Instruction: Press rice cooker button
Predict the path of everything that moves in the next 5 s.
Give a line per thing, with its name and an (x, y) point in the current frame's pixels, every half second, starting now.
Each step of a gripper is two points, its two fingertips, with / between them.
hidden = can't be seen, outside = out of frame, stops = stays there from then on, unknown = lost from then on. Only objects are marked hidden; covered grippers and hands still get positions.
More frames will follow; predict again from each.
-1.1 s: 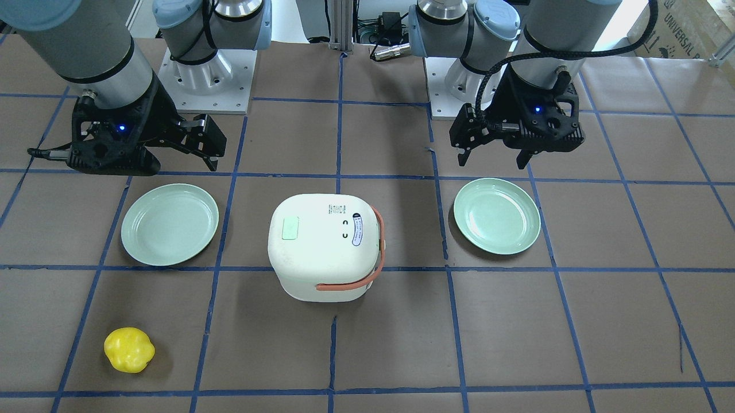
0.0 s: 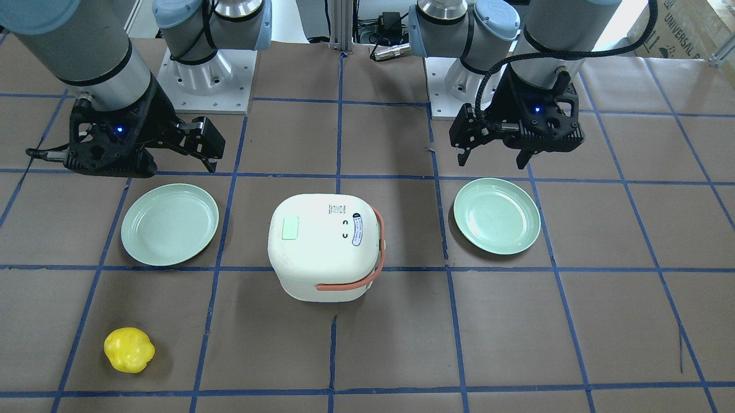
white rice cooker lid: (325, 235) (325, 235) (325, 235) (325, 235) (325, 235) (325, 235) (325, 235) (325, 235) (325, 235) (331, 223) (356, 212)
robot's right gripper: (212, 168)/(153, 165) (233, 188)/(176, 185) (290, 205)/(263, 205) (293, 225)/(290, 225) (294, 232)/(292, 232) (291, 228)/(289, 228) (291, 226)/(289, 225) (291, 225)/(290, 225) (292, 229)/(290, 229) (283, 216)/(280, 216) (243, 199)/(208, 197)

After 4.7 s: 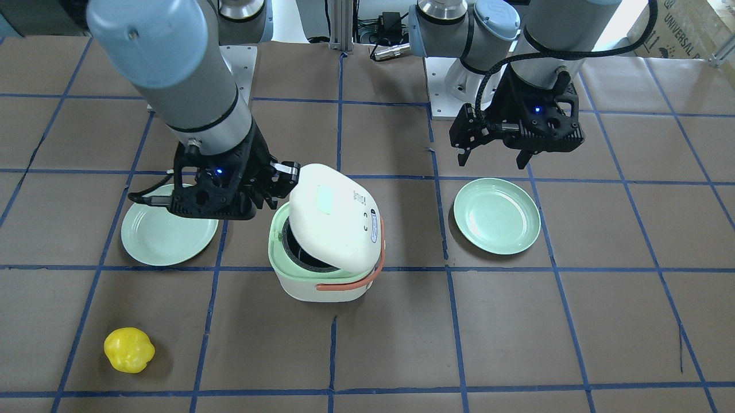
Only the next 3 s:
white rice cooker lid: (334, 217) (370, 210) stops
robot's right gripper: (271, 204)/(263, 204) (219, 196)/(166, 194) (202, 177)/(139, 177) (185, 180)/(122, 180) (180, 181)/(116, 182) (186, 176)/(122, 180) (188, 174)/(125, 178)

